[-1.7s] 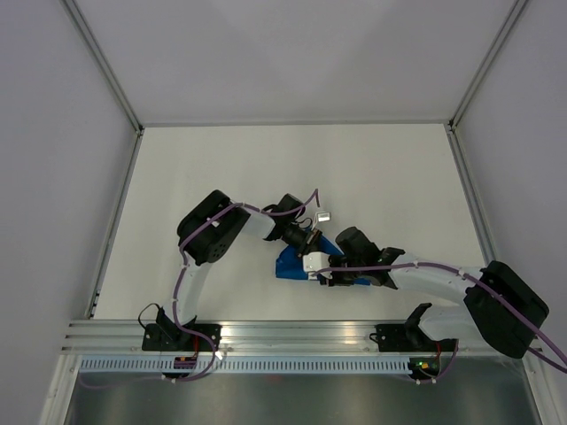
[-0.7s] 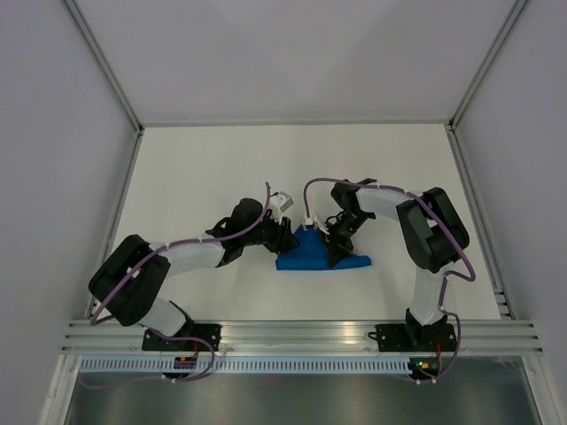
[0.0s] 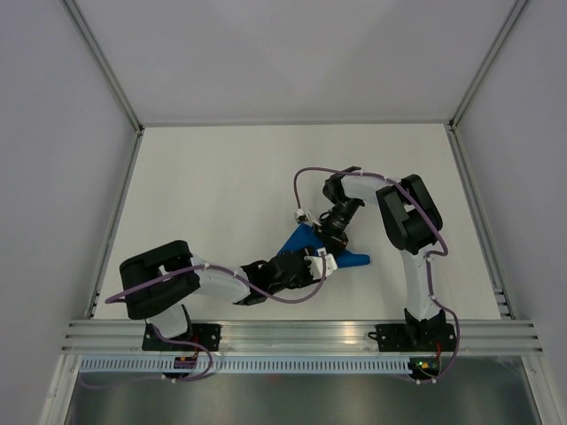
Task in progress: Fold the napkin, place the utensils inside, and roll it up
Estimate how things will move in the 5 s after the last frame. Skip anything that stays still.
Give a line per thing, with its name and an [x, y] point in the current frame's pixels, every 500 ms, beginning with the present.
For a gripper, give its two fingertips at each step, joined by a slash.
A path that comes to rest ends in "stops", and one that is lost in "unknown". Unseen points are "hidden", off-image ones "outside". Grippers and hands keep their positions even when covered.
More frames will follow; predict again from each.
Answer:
robot's left gripper: [313, 254]/[319, 268] [325, 254]/[328, 270] [328, 260]/[328, 260] [332, 262]/[332, 262] [332, 262]/[332, 262] [331, 262]/[331, 262] [329, 266]/[329, 266] [322, 259]/[325, 263] [292, 229]/[298, 235] [289, 246]/[296, 255] [312, 254]/[318, 272]
robot's right gripper: [328, 264]/[327, 262] [328, 263]/[327, 262] [330, 260]/[329, 257] [330, 225]/[331, 214] [348, 246]/[350, 228] [335, 279]/[334, 256] [330, 272]/[330, 257] [327, 267]/[327, 262] [325, 264]/[325, 261] stops

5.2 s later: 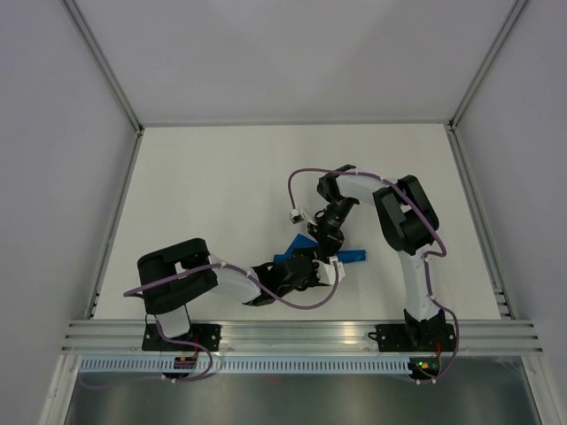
robot's left gripper: [314, 247]/[320, 266] [320, 258]/[321, 263] [321, 258]/[322, 263] [324, 255]/[325, 259] [322, 257]/[323, 259] [323, 260]/[324, 262] [322, 258]/[324, 262] [304, 227]/[310, 234] [282, 232]/[291, 240] [310, 243]/[317, 256] [320, 247]/[323, 262]
robot's right gripper: [325, 262]/[324, 260] [327, 263]/[326, 260] [327, 247]/[327, 236] [347, 241]/[349, 223] [336, 270]/[337, 248] [332, 267]/[332, 249] [329, 260]/[329, 256] [328, 262]/[328, 258] [329, 257]/[329, 254] stops

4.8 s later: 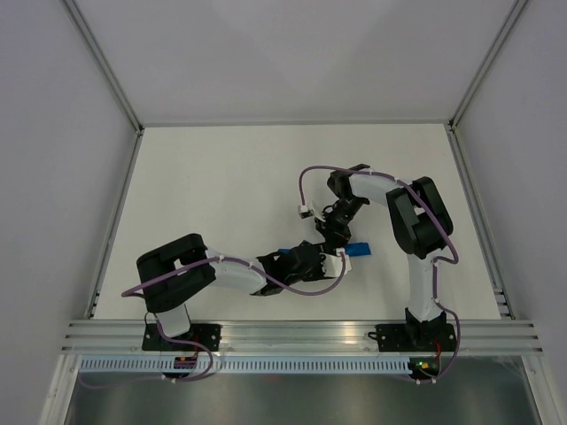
blue napkin: [323, 251] [324, 251] [329, 255] [332, 250] [338, 242] [337, 230] [338, 224] [339, 223] [339, 223] [340, 221] [337, 210]
robot's left gripper: [320, 249]/[324, 264] [322, 250]/[323, 258] [326, 256]/[326, 262] [327, 254]/[328, 260] [334, 244]/[338, 248] [336, 232]/[340, 234] [337, 226]/[342, 227] [338, 226]/[343, 226] [339, 225]/[344, 225] [337, 225]/[347, 225] [326, 226]/[338, 226]
robot's right gripper: [329, 256]/[329, 254] [329, 256]/[329, 254] [333, 259]/[332, 251] [333, 233]/[335, 222] [352, 205]/[359, 195] [362, 204]/[372, 197] [359, 205]/[372, 201] [342, 209]/[355, 207] [341, 208]/[351, 207] [341, 205]/[347, 204] [338, 197]/[344, 196]

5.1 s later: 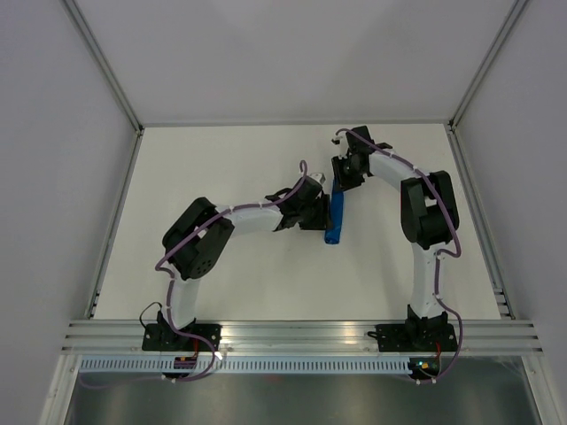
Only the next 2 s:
blue napkin: [336, 206] [338, 194] stops
robot's left gripper: [321, 227]/[333, 227] [314, 231]/[326, 232] [315, 231]/[326, 232] [312, 225]/[324, 226] [283, 209]/[296, 211]
robot's right gripper: [337, 190]/[343, 189] [334, 176]/[341, 174] [332, 179]/[346, 174] [327, 161]/[344, 155] [414, 154]/[436, 152]

